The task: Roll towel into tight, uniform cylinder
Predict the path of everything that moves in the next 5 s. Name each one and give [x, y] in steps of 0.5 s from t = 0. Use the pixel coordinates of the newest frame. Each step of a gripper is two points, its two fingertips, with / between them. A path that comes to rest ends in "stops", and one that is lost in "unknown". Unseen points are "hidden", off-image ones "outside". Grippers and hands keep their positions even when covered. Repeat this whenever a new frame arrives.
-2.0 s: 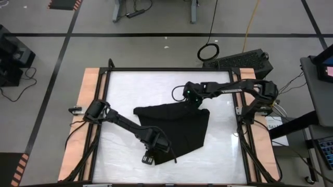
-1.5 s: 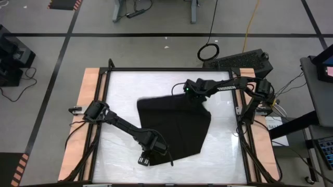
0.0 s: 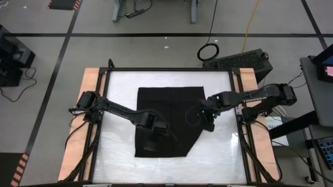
black towel: [169, 121] [169, 121] [169, 121] [169, 121] [169, 120] [165, 113] [162, 108] [162, 108] [163, 109] [167, 111] [167, 111]
robot's left gripper: [159, 135]/[158, 140] [172, 133]/[171, 138] [173, 134]/[172, 139] [172, 133]/[171, 138] [171, 131]/[170, 135] [161, 130]/[159, 134] [160, 113]/[159, 117] [156, 128]/[155, 133] [144, 137]/[142, 141] [144, 142]/[142, 147] [148, 143]/[145, 151]
robot's right gripper: [205, 121]/[205, 117] [214, 128]/[215, 124] [213, 125]/[214, 122] [195, 130]/[196, 126] [189, 131]/[190, 128] [191, 119]/[191, 119] [191, 123]/[191, 122] [191, 122]/[191, 117] [196, 121]/[196, 119] [199, 116]/[199, 112] [193, 138]/[190, 130]

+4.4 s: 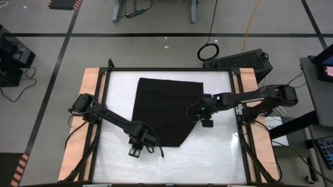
black towel: [167, 111] [167, 111] [167, 113] [167, 114] [169, 114] [173, 119] [174, 125] [175, 125] [176, 121] [177, 115] [178, 116]
robot's left gripper: [142, 142]/[140, 146] [149, 145]/[146, 153] [144, 140]/[142, 148] [143, 144]/[143, 146] [139, 139]/[139, 140] [142, 135]/[141, 141] [145, 133]/[144, 139] [148, 135]/[148, 141] [149, 129]/[149, 134] [151, 119]/[152, 125] [151, 115]/[151, 120]
robot's right gripper: [200, 115]/[200, 112] [194, 134]/[192, 127] [187, 146]/[184, 139] [185, 142]/[184, 139] [186, 141]/[186, 141] [187, 144]/[187, 144] [188, 143]/[187, 141] [187, 131]/[186, 125] [198, 149]/[195, 145] [187, 145]/[185, 141] [192, 154]/[190, 152]

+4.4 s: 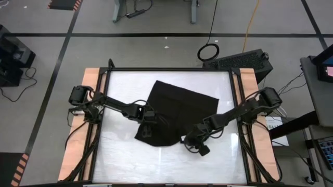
robot's left gripper: [151, 121]/[151, 126] [151, 117]/[151, 122] [150, 107]/[150, 112] [151, 100]/[151, 106] [151, 122]/[150, 129] [141, 116]/[139, 123] [137, 101]/[136, 109] [147, 127]/[146, 135] [154, 151]/[152, 160] [153, 151]/[152, 160] [151, 152]/[151, 156]
robot's right gripper: [189, 148]/[186, 145] [189, 150]/[187, 147] [197, 161]/[196, 159] [197, 139]/[196, 137] [205, 131]/[205, 129] [198, 144]/[197, 142] [196, 145]/[195, 143] [217, 134]/[216, 129] [217, 131]/[217, 126] [216, 131]/[216, 126] [215, 133]/[215, 129]

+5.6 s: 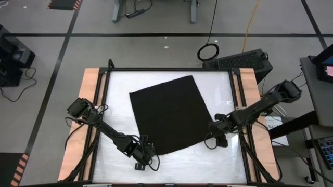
black towel: [172, 115] [172, 116] [176, 127] [177, 122] [177, 117] stops
robot's left gripper: [150, 154]/[150, 155] [149, 155]/[149, 156] [145, 159]/[145, 159] [141, 130]/[141, 130] [146, 107]/[146, 107] [149, 107]/[149, 107] [148, 104]/[149, 109] [154, 114]/[155, 121] [166, 123]/[166, 129] [166, 129]/[166, 135] [167, 131]/[167, 137]
robot's right gripper: [215, 137]/[215, 132] [214, 135]/[214, 135] [218, 147]/[218, 147] [216, 123]/[216, 123] [210, 106]/[210, 106] [207, 104]/[207, 104] [209, 102]/[210, 99] [198, 109]/[199, 104] [188, 117]/[188, 114] [186, 112]/[187, 109] [191, 95]/[192, 93]

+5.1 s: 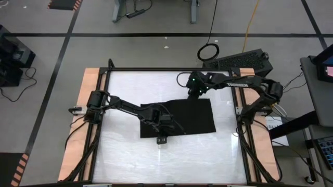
black towel: [177, 118] [176, 116] [176, 116] [176, 117] [177, 117] [178, 116] [178, 113] [178, 110] [178, 109] [178, 103] [177, 101]
robot's left gripper: [167, 131]/[167, 137] [164, 123]/[165, 129] [159, 112]/[159, 118] [147, 100]/[147, 105] [143, 96]/[145, 101] [163, 121]/[163, 127] [160, 128]/[159, 134] [155, 110]/[155, 116] [153, 109]/[154, 115] [165, 125]/[165, 131] [160, 114]/[161, 120]
robot's right gripper: [188, 98]/[189, 96] [189, 116]/[190, 114] [193, 123]/[194, 120] [195, 123]/[195, 121] [195, 123]/[195, 121] [198, 116]/[199, 114] [200, 117]/[201, 114] [197, 130]/[198, 128] [201, 131]/[201, 129] [202, 115]/[203, 113] [202, 119]/[204, 117]

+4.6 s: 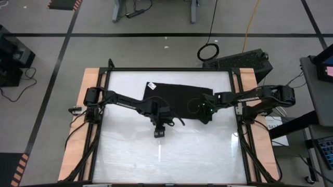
robot's left gripper: [164, 124]/[164, 130] [159, 111]/[161, 117] [159, 104]/[160, 110] [160, 101]/[161, 107] [172, 108]/[175, 113] [166, 106]/[168, 112] [165, 99]/[167, 104] [159, 107]/[161, 112] [164, 103]/[164, 109] [164, 101]/[165, 107] [168, 107]/[170, 113]
robot's right gripper: [202, 114]/[204, 112] [202, 121]/[203, 119] [194, 133]/[195, 131] [195, 131]/[195, 129] [204, 104]/[206, 102] [202, 108]/[203, 106] [195, 116]/[197, 114] [200, 119]/[202, 117] [187, 138]/[188, 136] [202, 112]/[203, 110] [203, 103]/[204, 100]

